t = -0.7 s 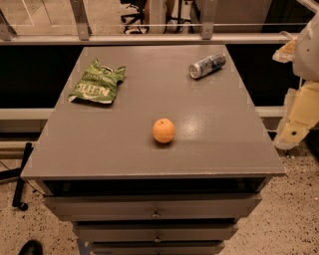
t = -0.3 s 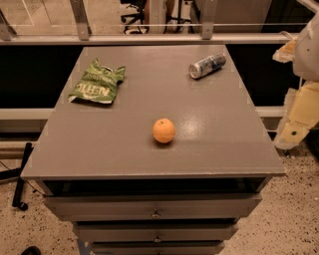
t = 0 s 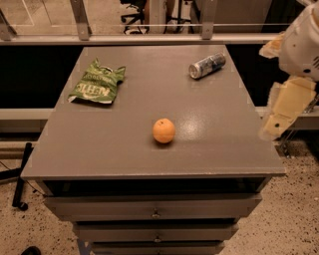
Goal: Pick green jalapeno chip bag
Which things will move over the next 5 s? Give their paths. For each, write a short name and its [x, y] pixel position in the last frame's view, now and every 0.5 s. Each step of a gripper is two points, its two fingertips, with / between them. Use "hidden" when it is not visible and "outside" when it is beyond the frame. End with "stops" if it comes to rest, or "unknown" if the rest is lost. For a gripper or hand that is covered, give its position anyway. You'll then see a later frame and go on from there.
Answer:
green jalapeno chip bag: [97, 84] [97, 84] [97, 84] [97, 84] [97, 84] [97, 84] [97, 84] [96, 83] [98, 80] [101, 76] [103, 70]
robot gripper with yellow fingers: [265, 136]/[261, 52] [208, 114]/[210, 39] [183, 105]/[188, 34] [164, 96]/[172, 30] [136, 87]/[149, 31] [115, 85]/[131, 38] [103, 90]/[122, 49] [102, 85]/[114, 58] [103, 77]/[109, 63] [105, 68]/[106, 63] [106, 60]/[107, 55]

